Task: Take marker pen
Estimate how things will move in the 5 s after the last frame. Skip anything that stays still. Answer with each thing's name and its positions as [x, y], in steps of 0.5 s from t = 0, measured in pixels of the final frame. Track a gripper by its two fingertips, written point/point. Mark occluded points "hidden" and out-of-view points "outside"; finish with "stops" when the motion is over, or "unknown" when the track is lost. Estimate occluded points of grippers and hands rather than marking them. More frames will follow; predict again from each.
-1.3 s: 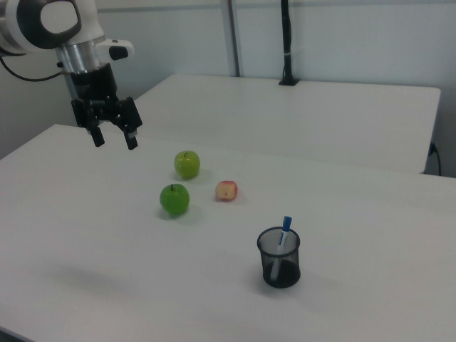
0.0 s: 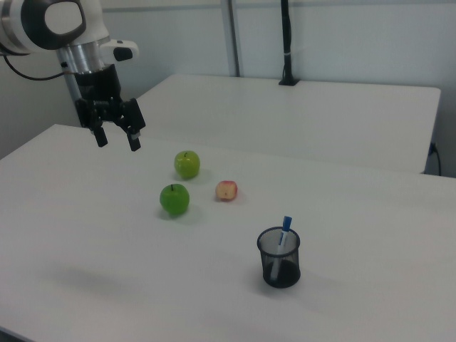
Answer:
blue and white marker pen: [281, 249] [281, 249] [281, 249] [281, 249] [281, 249] [281, 249] [281, 249] [281, 249] [281, 248] [280, 232] [280, 215]
gripper: [136, 149]/[106, 146] [147, 152]/[117, 147] [184, 169]/[154, 161] [226, 184]/[192, 173] [271, 191]/[237, 181] [296, 208]/[263, 198] [304, 220]/[271, 212] [297, 225]/[284, 222] [294, 224]/[287, 223] [295, 221]/[288, 219] [295, 195]/[288, 194]

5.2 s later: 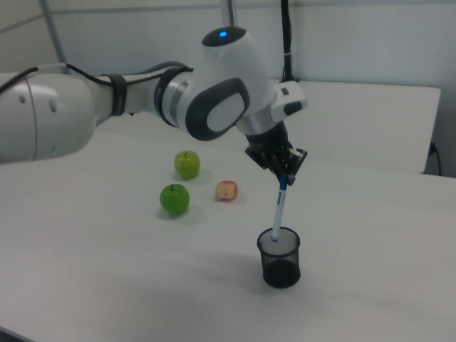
blue and white marker pen: [279, 209] [274, 193] [248, 180] [181, 177] [126, 191] [107, 211] [103, 228] [110, 241] [113, 245] stops
gripper: [292, 182]/[286, 181] [288, 156]/[281, 155] [271, 151]/[264, 149] [192, 153]/[187, 152] [142, 169]/[136, 168] [116, 188]/[110, 187] [122, 212]/[117, 211] [126, 221]/[120, 220] [130, 222]/[115, 219] [136, 219]/[109, 214] [138, 210]/[110, 205]

